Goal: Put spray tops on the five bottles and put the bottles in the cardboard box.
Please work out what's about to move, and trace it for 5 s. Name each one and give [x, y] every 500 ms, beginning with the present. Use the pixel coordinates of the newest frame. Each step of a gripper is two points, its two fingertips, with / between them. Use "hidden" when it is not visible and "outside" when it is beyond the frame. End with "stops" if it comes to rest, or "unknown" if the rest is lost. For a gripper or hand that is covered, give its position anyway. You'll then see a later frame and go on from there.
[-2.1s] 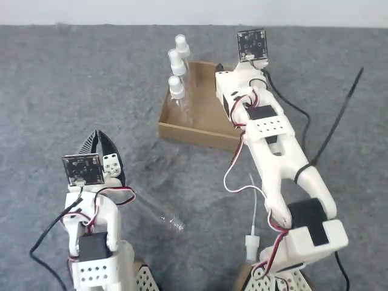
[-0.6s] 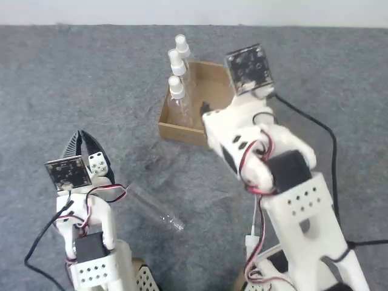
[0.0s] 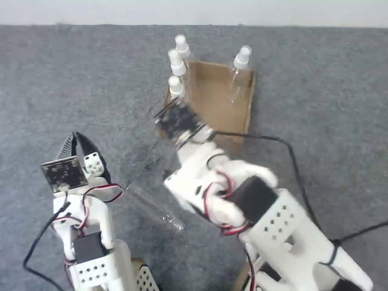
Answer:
clear plastic bottle: [153, 207] [153, 207] [153, 207] [152, 206] [152, 206] [158, 195] [165, 178] [178, 167] [209, 153] [231, 149] [277, 138]
left gripper: [73, 132]/[76, 132] [61, 136]/[72, 131] stops
right gripper: [166, 172]/[194, 156] [147, 212]/[170, 191] [150, 216]/[170, 196] [153, 219]/[171, 201] [156, 222]/[172, 206] [161, 211]/[175, 195] [161, 191]/[184, 180] [170, 182]/[198, 173] [198, 167]/[228, 161] [219, 164]/[250, 160] [260, 149]/[291, 156]

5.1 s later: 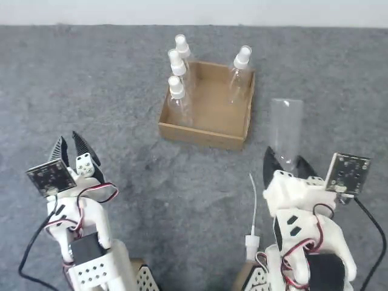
clear plastic bottle: [286, 136] [295, 150] [290, 154] [287, 158] [285, 163] [283, 166] [283, 166] [283, 166] [284, 166] [289, 166] [293, 161]
right gripper: [269, 145]/[299, 155] [278, 159]/[305, 171] [273, 162]/[297, 173] [272, 163]/[294, 174] [271, 168]/[292, 178] [271, 169]/[291, 178] [271, 162]/[293, 173] [271, 156]/[296, 166] [275, 151]/[300, 158] [288, 151]/[311, 157] [305, 153]/[327, 158]

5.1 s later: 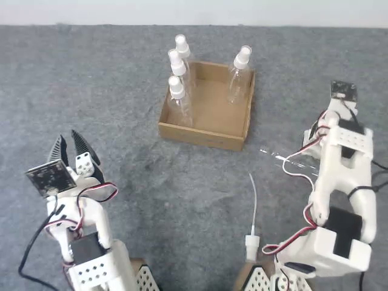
right gripper: [309, 153]/[330, 159] [314, 152]/[336, 158] [310, 158]/[334, 158] [305, 167]/[330, 159] [289, 164]/[315, 153] [284, 171]/[304, 153] [283, 172]/[300, 153] [284, 173]/[298, 156] [282, 177]/[295, 160] [273, 194]/[290, 174] [264, 212]/[284, 188]

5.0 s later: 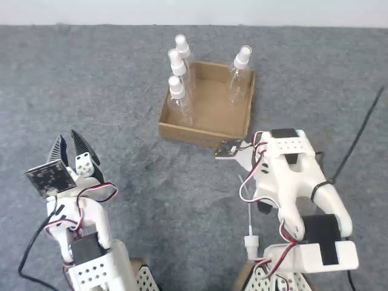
clear plastic bottle: hidden hidden hidden [279, 166] [278, 161] [284, 157] [297, 156] [314, 158] [317, 158] stops
left gripper: [60, 134]/[72, 129] [60, 134]/[72, 129] [60, 134]/[72, 129] [60, 134]/[72, 129] [60, 134]/[72, 129] [84, 137]/[100, 134] [125, 141]/[147, 142] [166, 157]/[200, 171] [202, 177]/[235, 202] [229, 194]/[253, 222] [231, 200]/[253, 220]
right gripper: [264, 212]/[284, 188] [263, 209]/[283, 186] [260, 199]/[283, 181] [257, 170]/[286, 164] [254, 147]/[286, 148] [264, 138]/[295, 144] [282, 133]/[311, 144] [307, 132]/[331, 150] [312, 132]/[335, 151] stops

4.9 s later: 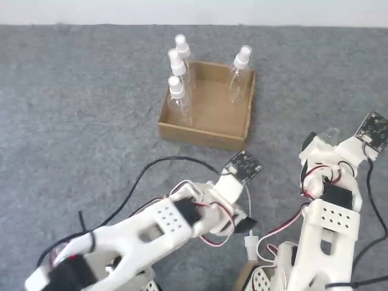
white spray top with tube: [250, 226] [233, 226] [216, 227] [200, 216] [163, 207] [151, 208] [147, 209] [147, 209] [147, 209] [147, 209] hidden
left gripper: [233, 200]/[257, 222] [220, 198]/[235, 211] [207, 196]/[214, 200] [182, 191]/[186, 192] [139, 186]/[145, 187] [118, 183]/[140, 179] [114, 185]/[143, 182] [127, 192]/[147, 205] [140, 200]/[151, 228] [150, 207]/[157, 239] [156, 211]/[159, 235]

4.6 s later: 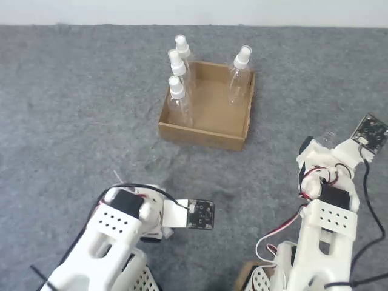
clear plastic bottle: [315, 161] [315, 161] [315, 161] [315, 161] [314, 160] [312, 159] [312, 159] [312, 159] [312, 159] [305, 157] [293, 155]
white spray top with tube: [147, 209] hidden [149, 217] [149, 218] hidden [142, 222] [138, 221] hidden hidden hidden [131, 153]
left gripper: [152, 209]/[159, 240] [157, 212]/[159, 233] [157, 214]/[163, 230] [158, 216]/[163, 229] [159, 214]/[166, 226] [161, 209]/[168, 220] [158, 204]/[167, 214] [157, 194]/[166, 202] [155, 185]/[165, 191] [153, 171]/[165, 175] [148, 157]/[163, 159]
right gripper: [310, 136]/[333, 154] [310, 136]/[333, 154] [310, 136]/[333, 154] [310, 136]/[333, 154] [308, 136]/[331, 153] [306, 135]/[330, 152] [306, 135]/[330, 152] [306, 135]/[330, 152] [306, 135]/[330, 152] [296, 136]/[323, 150] [280, 136]/[309, 145]

